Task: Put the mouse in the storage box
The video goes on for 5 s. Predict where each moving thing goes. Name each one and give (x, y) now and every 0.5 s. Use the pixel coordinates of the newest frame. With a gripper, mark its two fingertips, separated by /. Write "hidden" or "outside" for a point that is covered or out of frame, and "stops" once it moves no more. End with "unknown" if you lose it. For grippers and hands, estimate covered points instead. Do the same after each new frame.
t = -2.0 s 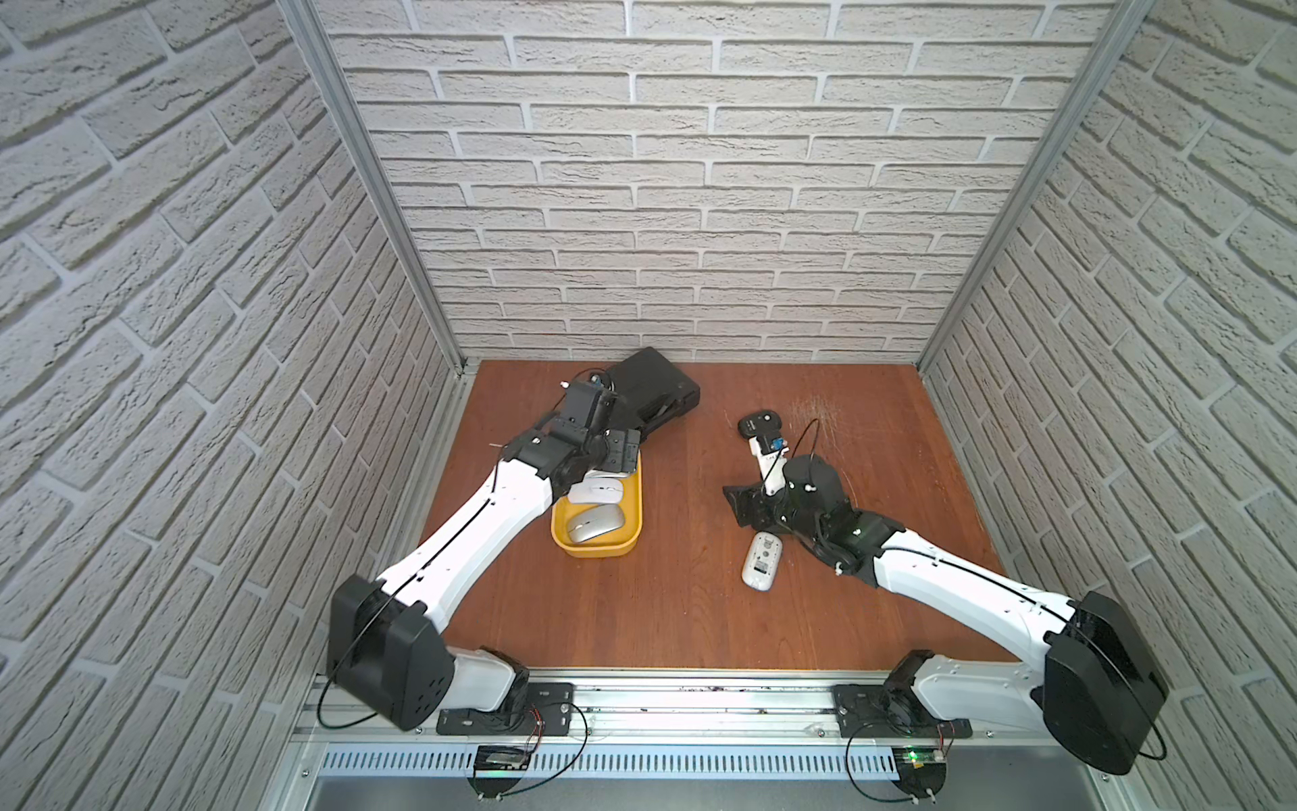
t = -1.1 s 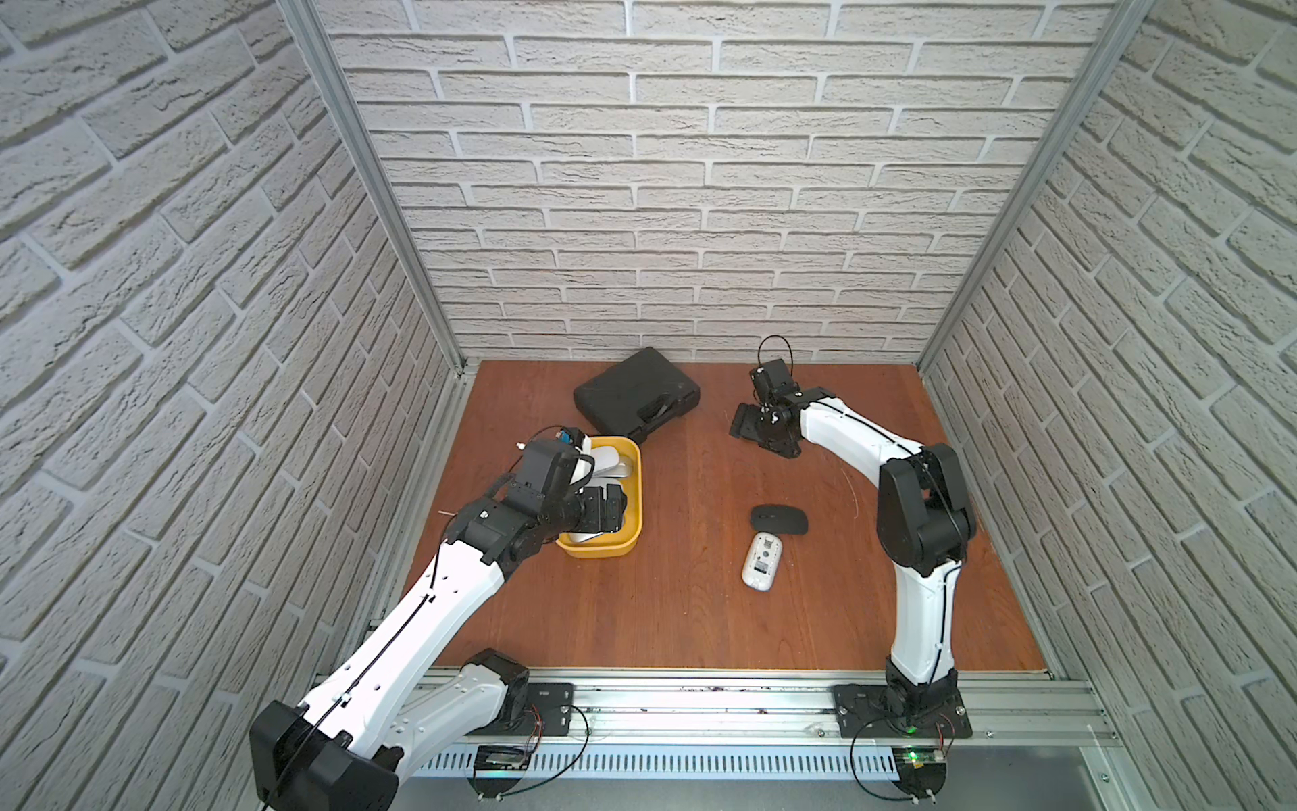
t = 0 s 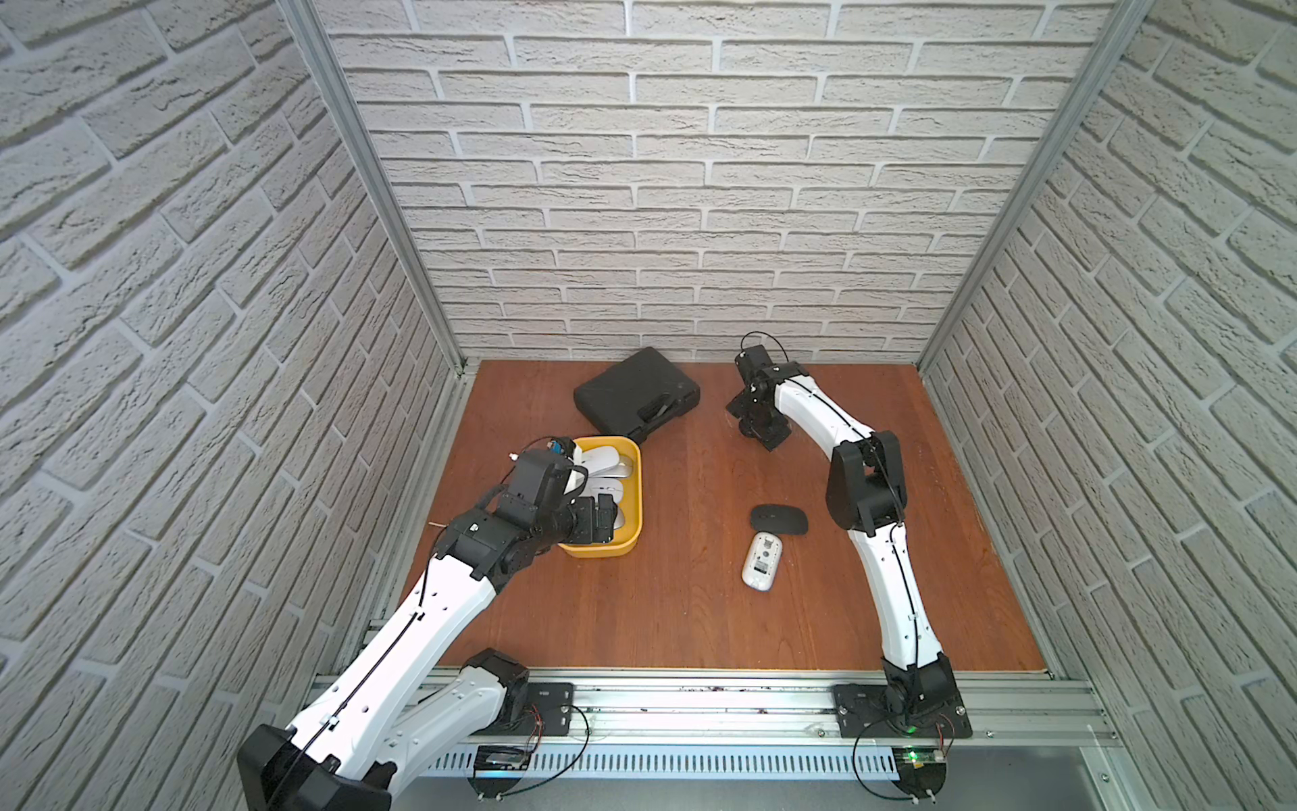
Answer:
rounded black mouse: (758, 424) (758, 424) (762, 426) (770, 436) (746, 487) (729, 520) (727, 530) (725, 531) (723, 531) (655, 483) (598, 483)
left gripper: (610, 541)/(616, 507) (610, 541)/(616, 507) (610, 541)/(618, 509) (618, 537)/(630, 505) (640, 507)/(663, 478) (708, 529)/(722, 504) (730, 543)/(738, 517) (729, 545)/(739, 521) (727, 543)/(736, 523) (655, 499)/(667, 481) (594, 501)/(614, 497)
right gripper: (770, 448)/(730, 408) (772, 446)/(736, 412) (772, 446)/(742, 418) (772, 454)/(756, 438) (746, 509)/(732, 491) (737, 548)/(725, 530) (736, 557)/(723, 541) (736, 559)/(721, 542) (738, 568)/(715, 547) (746, 578)/(713, 543) (748, 574)/(717, 535)

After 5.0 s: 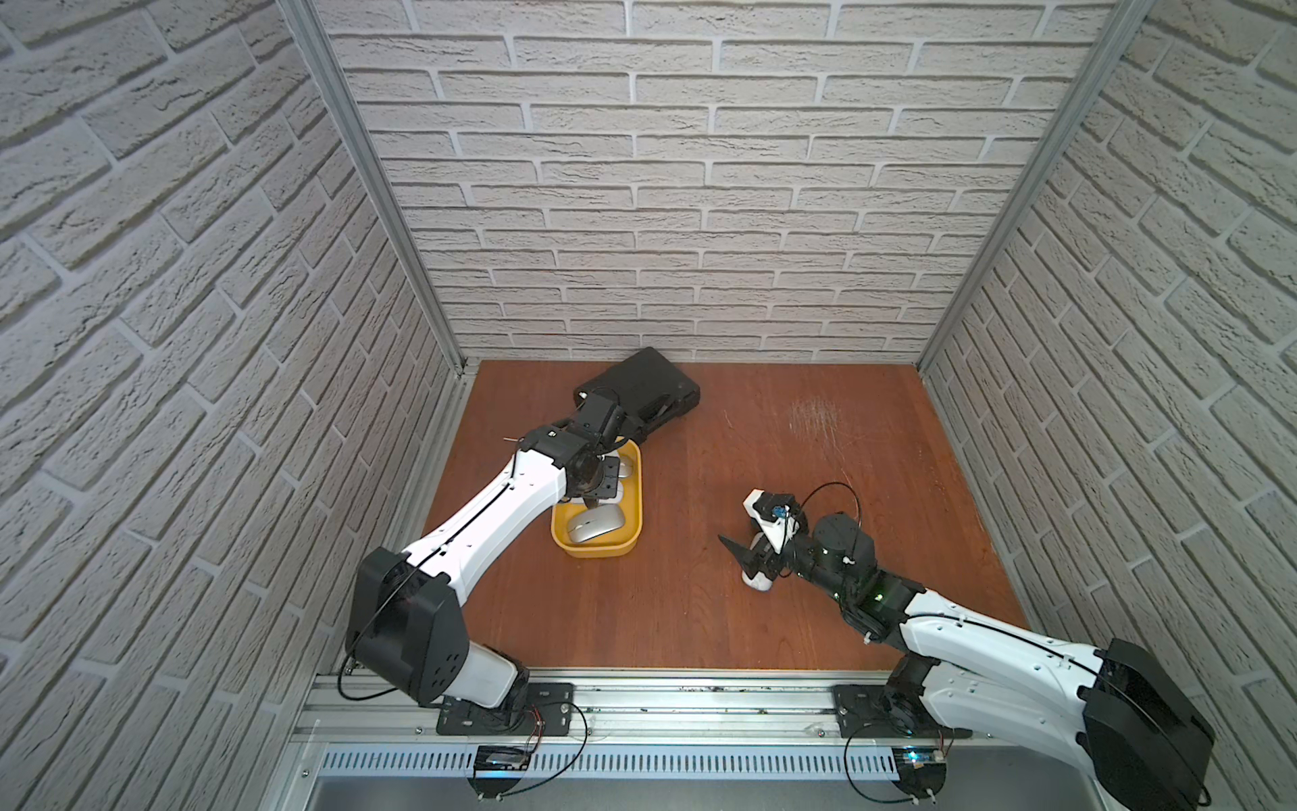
left gripper: (594, 501)/(614, 497) (598, 497)/(620, 493) (603, 493)/(625, 489) (604, 494)/(628, 491) (604, 495)/(633, 498) (608, 486)/(638, 490) (611, 512)/(627, 495) (612, 542)/(620, 510) stops
right gripper: (748, 574)/(717, 535) (748, 575)/(717, 537) (748, 576)/(717, 539) (748, 577)/(716, 541) (748, 578)/(715, 541) (749, 564)/(724, 524) (745, 525)/(731, 492) (736, 507)/(729, 480) (748, 528)/(744, 499) (767, 553)/(761, 522) (770, 556)/(761, 523)

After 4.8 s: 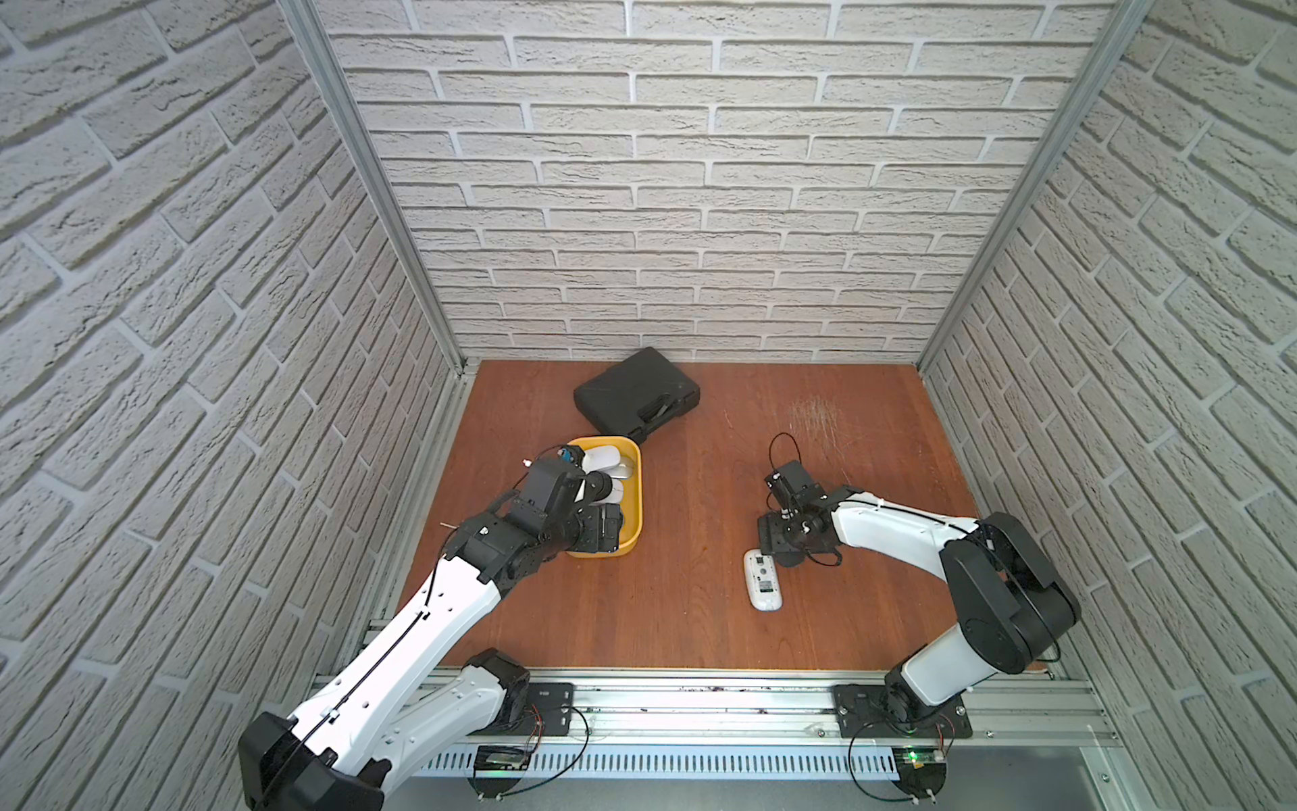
flat dark gray mouse: (786, 543) (782, 543) (762, 489) (717, 523) (717, 524) (717, 525) (710, 518) (674, 503) (614, 502) (605, 513) (605, 520)
left gripper: (614, 549)/(622, 515) (616, 549)/(622, 515) (630, 529)/(646, 501) (675, 509)/(699, 485) (695, 521)/(712, 499) (715, 533)/(726, 513) (707, 525)/(717, 506) (667, 509)/(677, 492) (609, 508)/(619, 489) (598, 517)/(608, 497) (597, 517)/(609, 495)
right gripper: (768, 556)/(760, 523) (772, 556)/(762, 523) (760, 519)/(748, 497) (723, 551)/(709, 537) (725, 554)/(709, 539) (726, 556)/(709, 541) (734, 574)/(702, 549) stops

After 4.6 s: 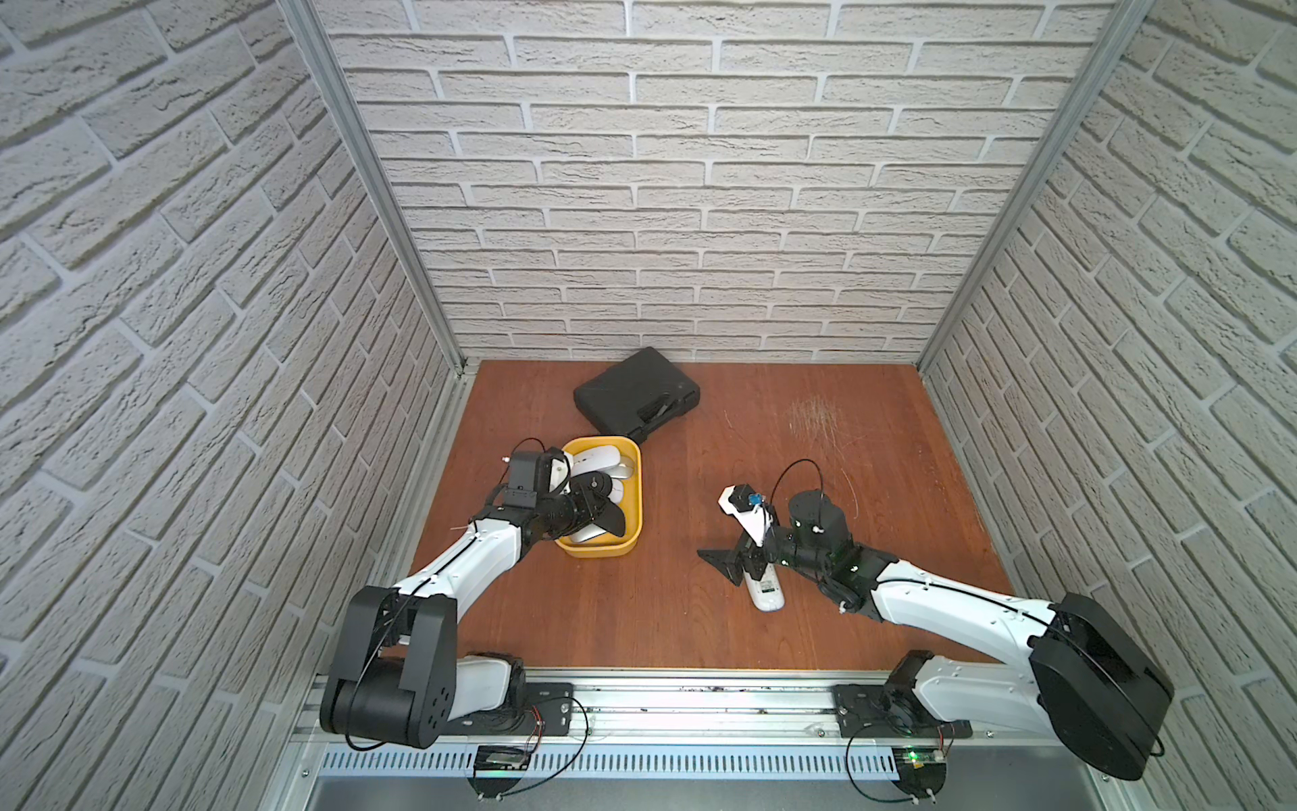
white mouse with label: (762, 580) (762, 580) (762, 580) (762, 580) (761, 580) (759, 580) (756, 578) (732, 515) (719, 531) stops
left gripper: (598, 519)/(608, 499) (596, 516)/(609, 494) (595, 513)/(609, 489) (595, 512)/(610, 485) (599, 516)/(611, 490) (602, 519)/(612, 493) (604, 519)/(614, 493) (640, 515)/(667, 485) (699, 531)/(722, 507) stops
right gripper: (736, 582)/(697, 551) (734, 574)/(700, 542) (733, 566)/(703, 533) (735, 566)/(710, 531) (750, 596)/(734, 560) (759, 614)/(746, 578) (758, 612)/(744, 580) (738, 556)/(719, 533) (730, 562)/(709, 547) (733, 573)/(707, 548) (736, 584)/(704, 549)

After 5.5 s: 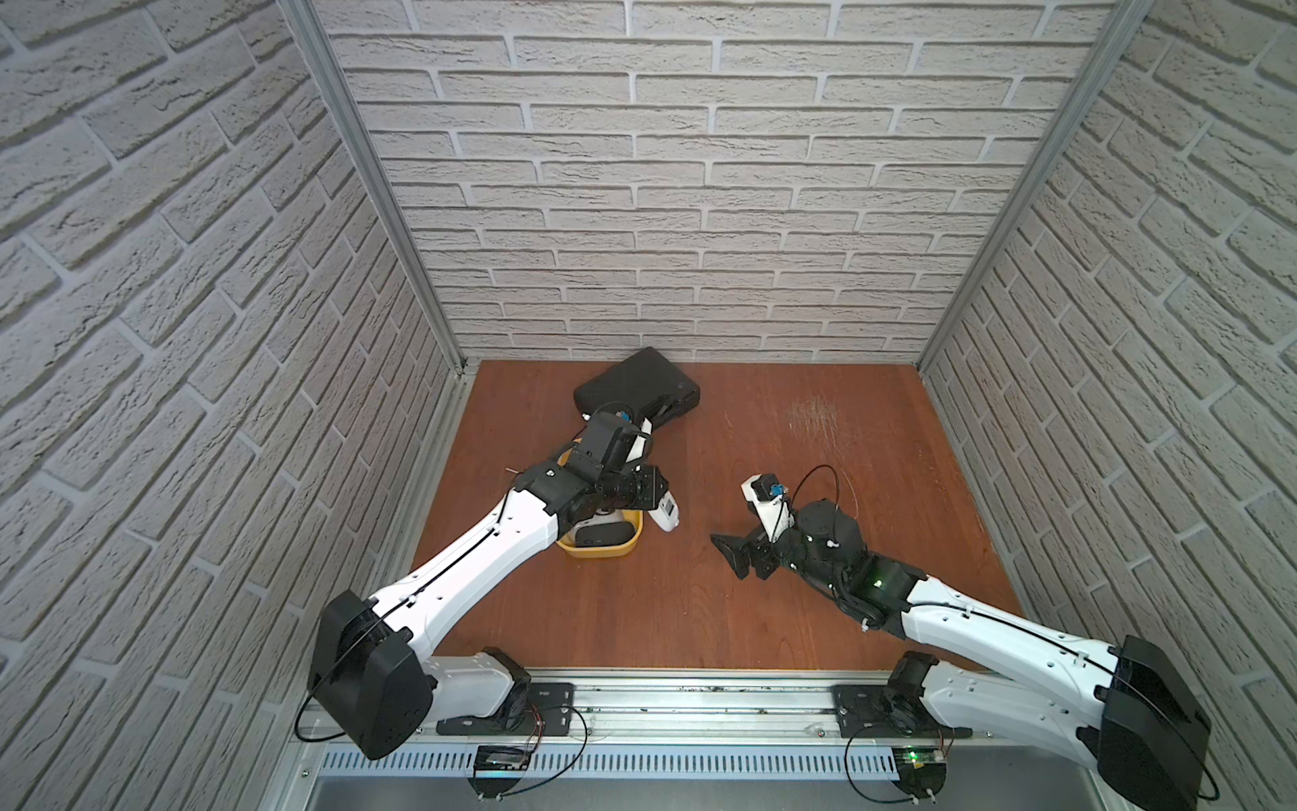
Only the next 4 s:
white mouse with label: (663, 509) (600, 513) (606, 513) hidden hidden hidden (592, 513) stops
left gripper: (655, 509)/(667, 493) (594, 517)/(618, 515) (604, 517)/(626, 513) (614, 522)/(638, 516) (624, 526)/(650, 519) (624, 528)/(650, 521) (544, 503)/(596, 495) (454, 509)/(533, 493) (448, 511)/(523, 494)
right gripper: (740, 576)/(709, 535) (742, 568)/(715, 527) (742, 568)/(715, 529) (741, 569)/(715, 531) (740, 571)/(714, 532) (740, 572)/(713, 533) (746, 543)/(725, 505) (797, 503)/(840, 490) (832, 489)/(910, 494)

